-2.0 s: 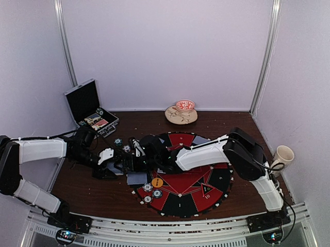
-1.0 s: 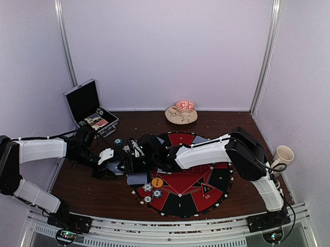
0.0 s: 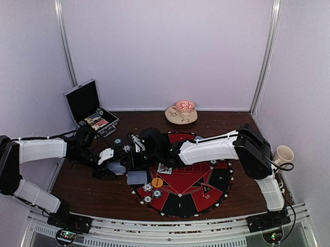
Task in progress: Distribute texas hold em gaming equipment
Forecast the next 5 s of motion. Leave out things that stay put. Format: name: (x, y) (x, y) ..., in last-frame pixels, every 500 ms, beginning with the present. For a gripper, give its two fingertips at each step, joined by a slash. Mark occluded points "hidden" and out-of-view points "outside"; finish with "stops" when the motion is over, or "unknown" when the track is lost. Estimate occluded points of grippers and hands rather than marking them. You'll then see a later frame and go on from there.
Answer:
spades playing card: (117, 166) (117, 166) (137, 155) (156, 144) hidden hidden hidden (173, 166) (173, 166) (173, 167) hidden
robot's right gripper: (121, 164)/(123, 164) (121, 165)/(121, 165) (130, 161)/(130, 161) (156, 147)/(156, 147) (184, 136)/(184, 136) (183, 160)/(183, 160) (175, 165)/(175, 165) (172, 169)/(172, 169) (170, 171)/(171, 169) (169, 174)/(172, 167) (165, 170)/(172, 157)

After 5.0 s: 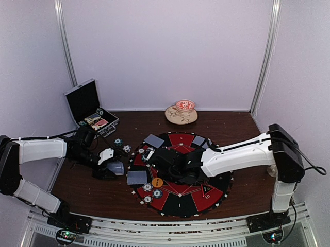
diamonds playing card: (115, 167) (115, 167) (115, 167) (115, 167) (116, 167) (116, 166) (117, 166) (122, 165) (156, 144) (175, 136) hidden
robot's right gripper: (164, 169)/(172, 154) (136, 159)/(155, 147) (122, 169)/(138, 166) (113, 168)/(127, 168) (117, 168)/(127, 168) (121, 167)/(125, 167) (123, 166)/(124, 166) (126, 164)/(126, 164) (159, 141)/(159, 141) (187, 143)/(187, 143) (188, 157)/(188, 157)

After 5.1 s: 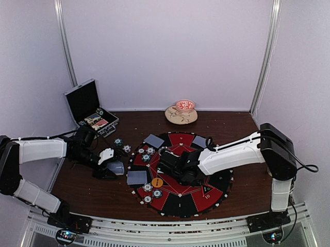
robot's right gripper: (187, 158)/(187, 158) (183, 162)/(183, 162) (182, 165)/(182, 165) (180, 167)/(180, 167) (178, 168)/(179, 167) (178, 171)/(180, 167) (178, 175)/(180, 170) stops

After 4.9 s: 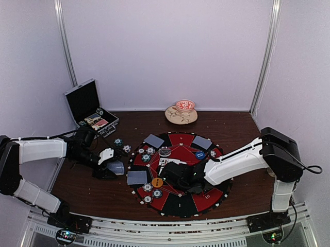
robot's right gripper: (179, 177)/(181, 169) (179, 176)/(181, 168) (178, 177)/(181, 168) (158, 157)/(174, 142) (132, 159)/(150, 152) (157, 166)/(178, 161) (195, 187)/(216, 183) (199, 188)/(220, 184) (200, 189)/(216, 186) (201, 188)/(214, 186) (190, 178)/(203, 175)

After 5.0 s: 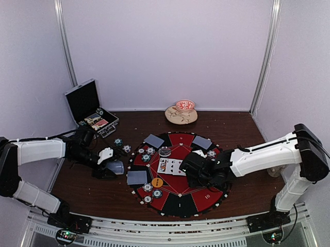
robot's right gripper: (189, 177)/(202, 174) (186, 152)/(198, 150) (184, 149)/(195, 147) (187, 147)/(198, 145) (187, 147)/(198, 145) (185, 147)/(201, 144) (166, 139)/(185, 137) (131, 160)/(145, 160) (118, 162)/(131, 163) (113, 166)/(125, 167) (115, 168)/(123, 168)

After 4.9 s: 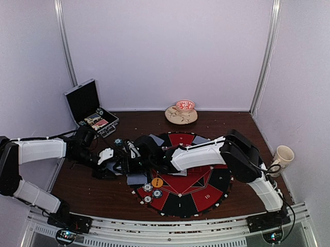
robot's right gripper: (115, 168)/(123, 168) (119, 167)/(126, 167) (121, 167)/(126, 168) (116, 167)/(126, 166) (112, 167)/(121, 167) (117, 168)/(123, 168) (121, 167)/(125, 166) stops

